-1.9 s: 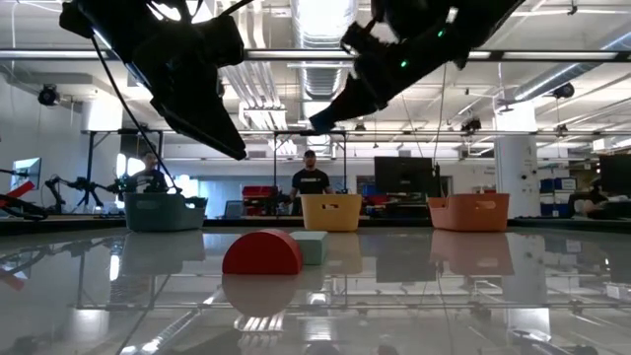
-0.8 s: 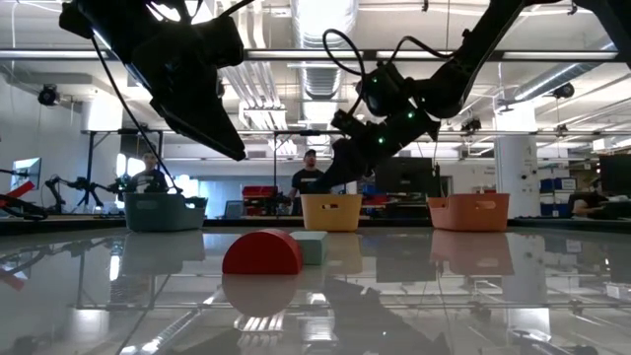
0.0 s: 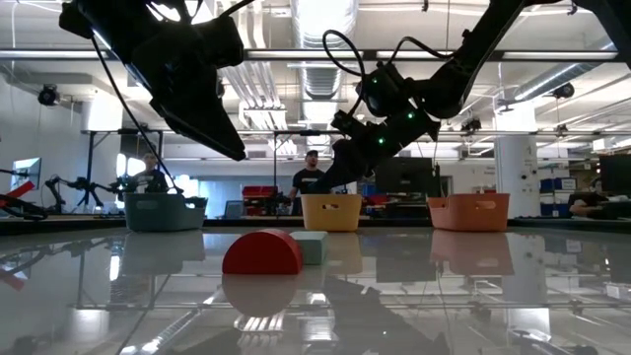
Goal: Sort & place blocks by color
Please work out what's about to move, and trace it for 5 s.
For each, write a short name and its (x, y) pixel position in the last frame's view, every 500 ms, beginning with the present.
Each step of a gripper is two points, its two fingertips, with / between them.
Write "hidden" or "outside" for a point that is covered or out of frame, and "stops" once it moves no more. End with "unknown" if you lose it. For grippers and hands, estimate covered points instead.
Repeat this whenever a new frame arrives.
robot's right gripper: (323, 183)/(327, 182) (323, 183)/(327, 182) (323, 170)/(329, 170) (340, 116)/(342, 123) (409, 100)/(402, 120) outside outside outside outside outside (608, 170)/(572, 168)

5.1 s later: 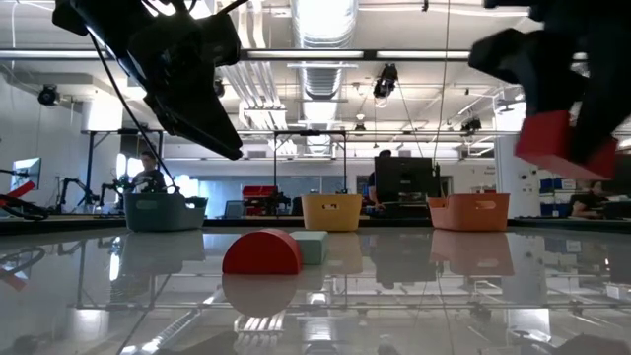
red arch block: (565, 147) (456, 99) (429, 143) (455, 175) (459, 193) hidden hidden hidden hidden hidden hidden
robot's left gripper: (236, 154)/(237, 145) (236, 154)/(237, 145) (236, 154)/(237, 145) (235, 155)/(236, 145) (235, 155)/(236, 146) (235, 155)/(236, 146) (235, 155)/(236, 146) (234, 154)/(235, 145) (231, 148)/(229, 137) (237, 141)/(236, 129) (263, 87)/(252, 69)
robot's right gripper: (574, 157)/(544, 155) (451, 105)/(442, 102) (422, 143)/(424, 139) (455, 179)/(460, 176) (455, 179)/(461, 176) (454, 180)/(462, 176) (448, 163)/(457, 162) (439, 128)/(442, 133) (443, 97)/(435, 112) (444, 101)/(431, 119) (423, 58)/(407, 79)

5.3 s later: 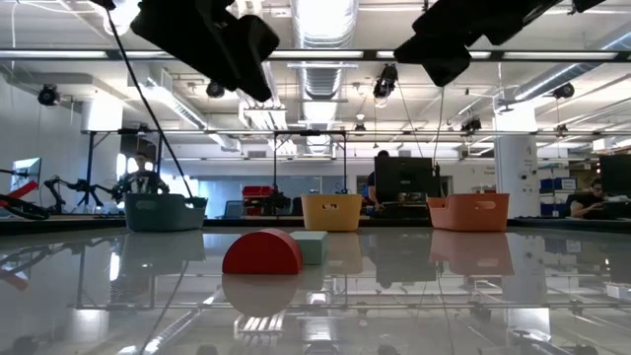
mint green block: (307, 248) (307, 248) (307, 248) (307, 248) (307, 248) (308, 248) (313, 244) (315, 219) (305, 198) (241, 192) (177, 186)
robot's left gripper: (264, 97)/(241, 87) (293, 143)/(259, 147) (319, 198)/(284, 211) (300, 220)/(258, 232) (317, 213)/(253, 234) (319, 222)/(253, 242) (347, 241)/(281, 261) (333, 241)/(310, 248) (327, 182)/(312, 188) (241, 160)/(240, 165) (165, 172)/(172, 176)
robot's right gripper: (417, 33)/(401, 55) (417, 32)/(401, 55) (432, 44)/(415, 67) outside/(447, 31) (460, 8)/(440, 38) (457, 6)/(437, 35) (458, 4)/(439, 36) (459, 6)/(439, 36) stops

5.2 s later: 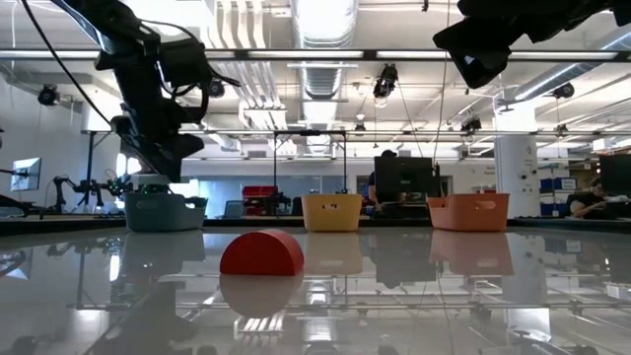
red half-round block: (261, 254) (261, 254) (261, 254) (261, 254) (279, 232) (324, 175) (369, 118) hidden hidden hidden hidden
robot's left gripper: (165, 173)/(173, 177) (176, 166)/(190, 171) (213, 105)/(226, 91) (174, 104)/(164, 61) (172, 179)/(159, 160) (184, 158)/(169, 139) (212, 56)/(201, 28) (214, 22)/outside (214, 24)/(210, 0) stops
robot's right gripper: (460, 9)/(439, 37) (450, 22)/(434, 51) (431, 88)/(418, 111) (348, 137)/(341, 152) (282, 215)/(294, 212) (279, 261)/(287, 255) (353, 130)/(351, 135) (418, 81)/(419, 84) (471, 148)/(478, 146) (474, 164)/(483, 162) (448, 152)/(457, 154)

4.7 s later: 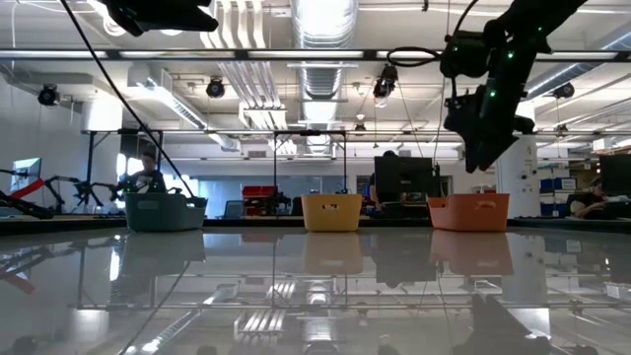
robot's left gripper: (214, 23)/outside (226, 27)/(217, 15) (195, 74)/(195, 74) (160, 94)/(160, 93) (160, 80)/(160, 80) (162, 88)/(161, 87) (163, 96)/(162, 95) (164, 105)/(163, 105) (165, 114)/(164, 113) (165, 121)/(164, 121) (165, 129)/(164, 128)
robot's right gripper: (471, 164)/(483, 162) (416, 120)/(420, 125) (454, 76)/(452, 78) (493, 72)/(492, 73) (497, 79)/(495, 80) (495, 87)/(493, 89) stops

